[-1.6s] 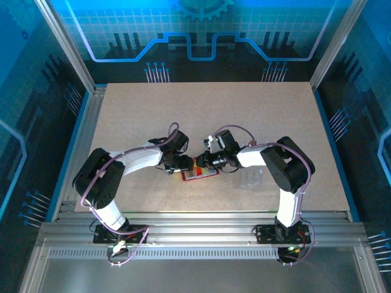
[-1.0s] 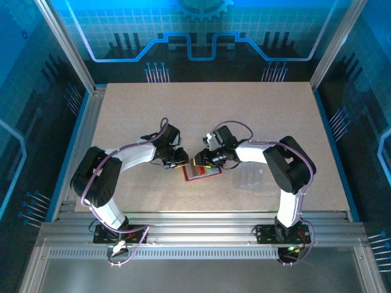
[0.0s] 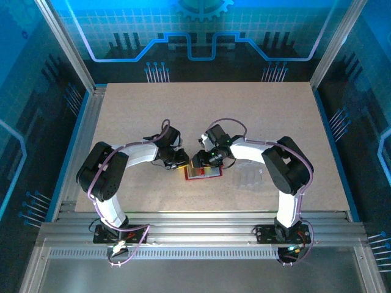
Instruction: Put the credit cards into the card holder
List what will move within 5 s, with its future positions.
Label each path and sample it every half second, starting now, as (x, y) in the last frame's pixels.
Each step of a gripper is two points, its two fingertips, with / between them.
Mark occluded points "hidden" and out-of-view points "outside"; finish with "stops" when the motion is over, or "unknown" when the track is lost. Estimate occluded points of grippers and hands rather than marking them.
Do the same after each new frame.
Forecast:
red card holder: (203, 168) (203, 168) (203, 168) (203, 168) (203, 168) (203, 168) (195, 167) stops
robot's left gripper: (185, 165)/(188, 164) (185, 165)/(188, 164) (185, 165)/(187, 164) (185, 165)/(187, 164) (184, 165)/(187, 164) (185, 165)/(187, 164) (185, 165)/(188, 164) (167, 166)/(173, 161) (164, 163)/(170, 159) (193, 151)/(196, 150) (181, 167)/(183, 166)
robot's right gripper: (194, 166)/(201, 166) (196, 166)/(206, 164) (198, 167)/(204, 166) (195, 169)/(202, 168) (207, 161)/(220, 158) (221, 164)/(221, 164) (195, 156)/(195, 156) (184, 160)/(184, 160) (181, 153)/(192, 154) (210, 158)/(217, 159) (202, 164)/(211, 165)

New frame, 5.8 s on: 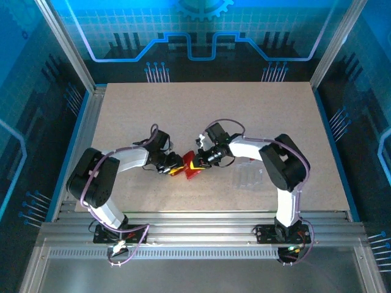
red card holder: (192, 165) (211, 163) (212, 167) stops
robot's left gripper: (177, 169)/(182, 167) (166, 167)/(173, 163) (161, 166)/(171, 161) (193, 162)/(205, 160) (194, 169)/(206, 168) stops
robot's right gripper: (193, 167)/(193, 167) (224, 157)/(225, 156) (193, 169)/(205, 164) (222, 158)/(229, 157) (220, 158)/(226, 158) (223, 159)/(225, 159) (222, 159)/(222, 159) (215, 161)/(217, 161) stops

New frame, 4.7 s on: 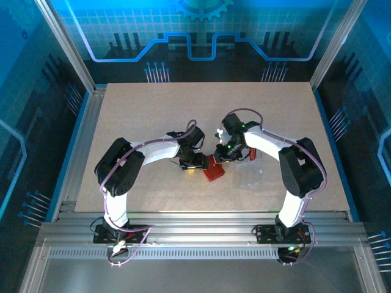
robot's left gripper: (194, 169)/(205, 169) (194, 169)/(205, 169) (194, 169)/(205, 169) (194, 169)/(205, 169) (194, 169)/(205, 169) (194, 169)/(205, 169) (194, 169)/(205, 169) (177, 159)/(196, 155) (135, 138)/(156, 131) (122, 135)/(144, 131) (119, 136)/(140, 134)
robot's right gripper: (217, 162)/(220, 161) (218, 162)/(218, 161) (215, 163)/(215, 163) (216, 164)/(216, 164) (215, 165)/(215, 165) (214, 165)/(214, 165) (213, 166)/(213, 166) (204, 152)/(213, 150) (240, 118)/(264, 116) (268, 142)/(290, 144) (263, 135)/(285, 136)

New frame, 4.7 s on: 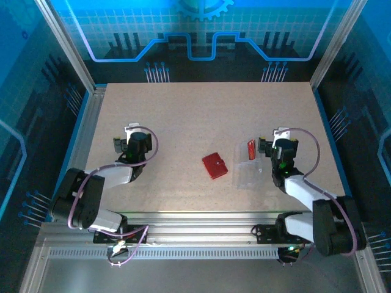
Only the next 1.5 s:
red patterned credit card: (252, 150) (248, 147) (246, 144) (245, 143)
robot's right gripper: (265, 138)/(288, 139) (260, 133)/(282, 134) (256, 130)/(278, 129) (256, 130)/(277, 129)

